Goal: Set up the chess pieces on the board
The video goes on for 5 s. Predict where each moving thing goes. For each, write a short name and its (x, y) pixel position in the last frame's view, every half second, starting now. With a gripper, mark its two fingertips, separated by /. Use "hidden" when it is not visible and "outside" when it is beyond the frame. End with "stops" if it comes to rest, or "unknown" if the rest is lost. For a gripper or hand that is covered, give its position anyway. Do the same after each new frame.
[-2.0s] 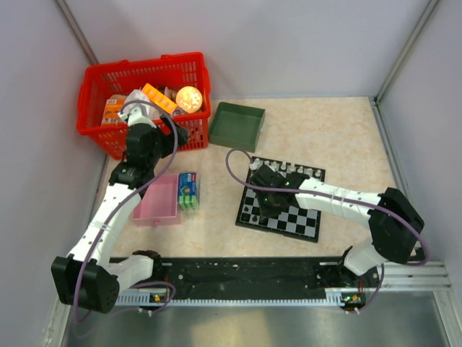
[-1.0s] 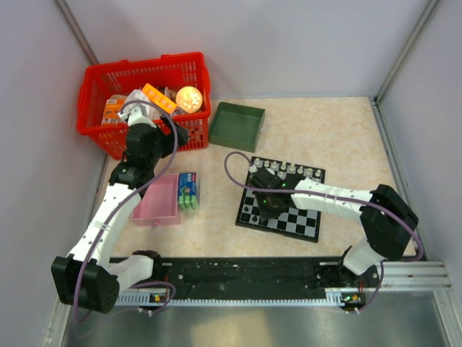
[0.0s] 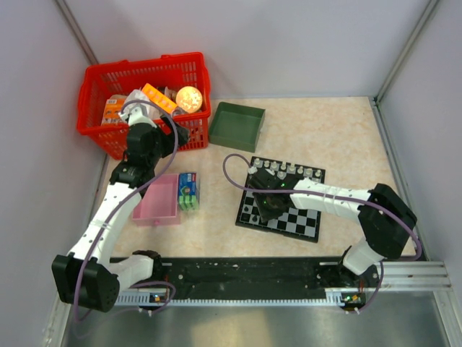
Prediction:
black chess pawn: hidden hidden hidden hidden hidden (271, 187) (271, 187) (271, 187) (271, 187) (270, 189) (267, 199)
robot's right gripper: (262, 219)/(267, 218) (262, 219)/(264, 219) (263, 219)/(265, 218) (261, 218)/(265, 217) (257, 205)/(262, 203) (268, 176)/(274, 176) (266, 183)/(271, 181) (268, 184)/(271, 183) (269, 184)/(270, 184) (266, 186)/(267, 186) (266, 199)/(267, 199)

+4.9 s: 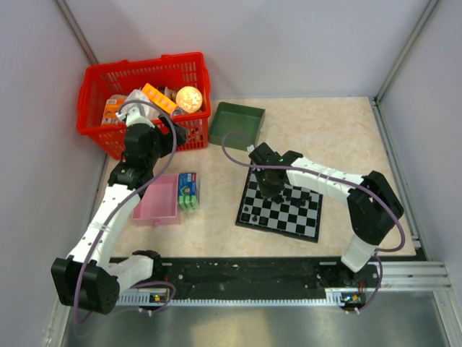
black chess pawn: (267, 198) (264, 209) stops
robot's right gripper: (265, 197)/(266, 197) (262, 207)/(263, 207) (264, 210)/(265, 210) (264, 209)/(266, 209) (263, 208)/(267, 206) (288, 181)/(296, 181) (284, 189)/(292, 189) (267, 191)/(276, 190) (268, 192)/(276, 190) (269, 194)/(276, 192) (271, 195)/(274, 194)

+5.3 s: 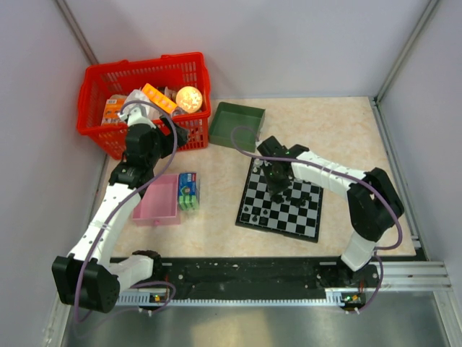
tall black chess piece: (274, 197) (270, 202) (270, 212) (272, 220) stops
robot's left gripper: (164, 143)/(185, 131) (164, 143)/(185, 131) (165, 144)/(185, 131) (165, 144)/(185, 132) (165, 144)/(185, 132) (165, 144)/(185, 132) (165, 144)/(185, 132) (158, 130)/(178, 116) (152, 156)/(171, 141) (155, 152)/(175, 138) (159, 151)/(179, 138)
robot's right gripper: (271, 194)/(273, 193) (269, 197)/(271, 196) (272, 216)/(274, 215) (270, 216)/(272, 215) (270, 218)/(273, 217) (270, 219)/(274, 218) (263, 215)/(276, 212) (267, 183)/(288, 179) (278, 183)/(291, 181) (274, 190)/(280, 189) (275, 197)/(279, 196)

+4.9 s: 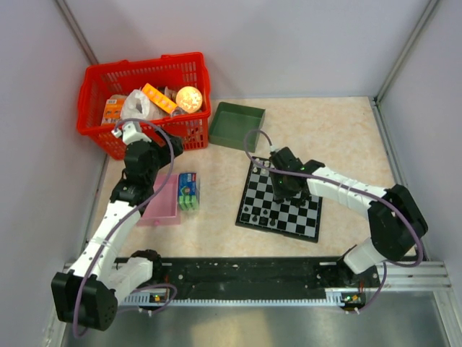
black chess pawn: (278, 201) (278, 202) (276, 206) (275, 210) stops
robot's right gripper: (275, 196)/(280, 195) (275, 200)/(279, 199) (278, 199)/(279, 199) (273, 206)/(274, 206) (274, 211)/(275, 210) (274, 211)/(275, 211) (272, 212)/(276, 210) (275, 201)/(282, 199) (287, 193)/(297, 192) (286, 194)/(293, 193) (288, 193)/(292, 193)

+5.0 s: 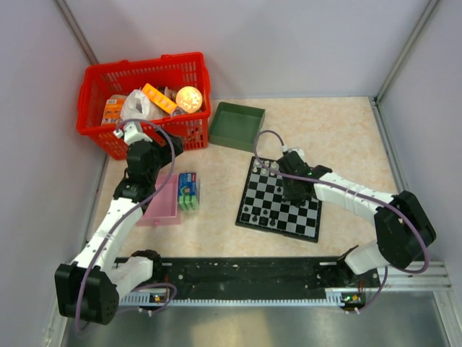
tall black chess piece: (288, 198) (288, 198) (290, 192) (288, 211) (284, 222) stops
robot's right gripper: (288, 193)/(292, 193) (289, 193)/(291, 193) (290, 186)/(292, 186) (287, 202)/(289, 201) (285, 219)/(286, 219) (282, 218)/(284, 218) (282, 219)/(284, 218) (281, 220)/(285, 219) (277, 216)/(290, 214) (284, 196)/(293, 196) (280, 194)/(287, 193)

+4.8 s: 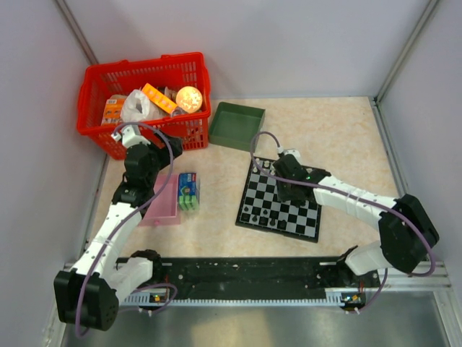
black chess pawn: (283, 200) (283, 200) (283, 200) (284, 202) (285, 210) (284, 216) stops
robot's right gripper: (281, 194)/(288, 193) (280, 195)/(285, 195) (282, 197)/(284, 196) (282, 197)/(283, 197) (284, 209)/(285, 209) (282, 212)/(283, 212) (282, 213)/(285, 212) (289, 202)/(296, 201) (300, 197)/(308, 197) (304, 195)/(312, 195) (303, 190)/(309, 190)

